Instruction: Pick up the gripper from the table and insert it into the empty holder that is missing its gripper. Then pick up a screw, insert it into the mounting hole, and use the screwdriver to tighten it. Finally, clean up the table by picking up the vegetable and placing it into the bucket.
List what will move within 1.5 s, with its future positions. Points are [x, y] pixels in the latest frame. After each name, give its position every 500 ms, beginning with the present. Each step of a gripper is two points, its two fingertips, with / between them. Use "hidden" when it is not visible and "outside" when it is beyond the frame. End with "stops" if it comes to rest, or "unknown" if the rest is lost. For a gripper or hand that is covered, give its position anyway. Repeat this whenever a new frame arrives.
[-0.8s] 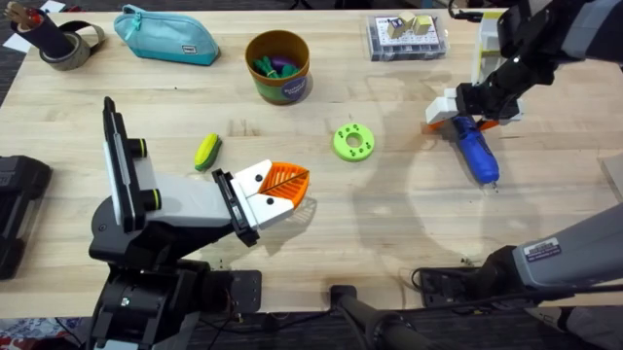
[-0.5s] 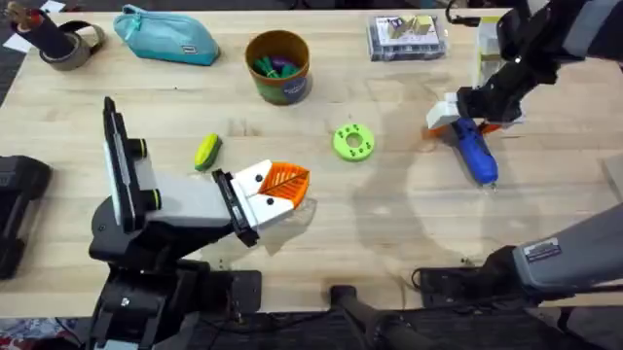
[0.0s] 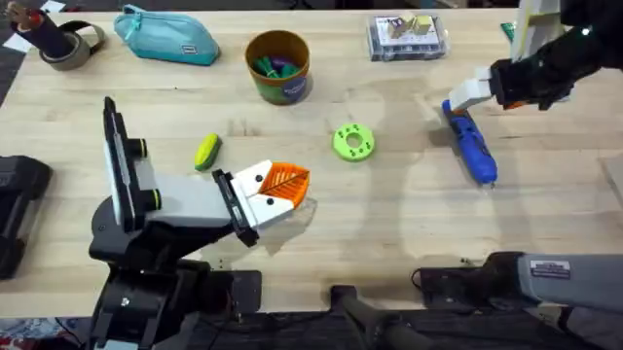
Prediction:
right gripper: [453, 113]/[501, 109] [445, 122]/[488, 116] [439, 131]/[479, 123] [443, 140]/[475, 129]

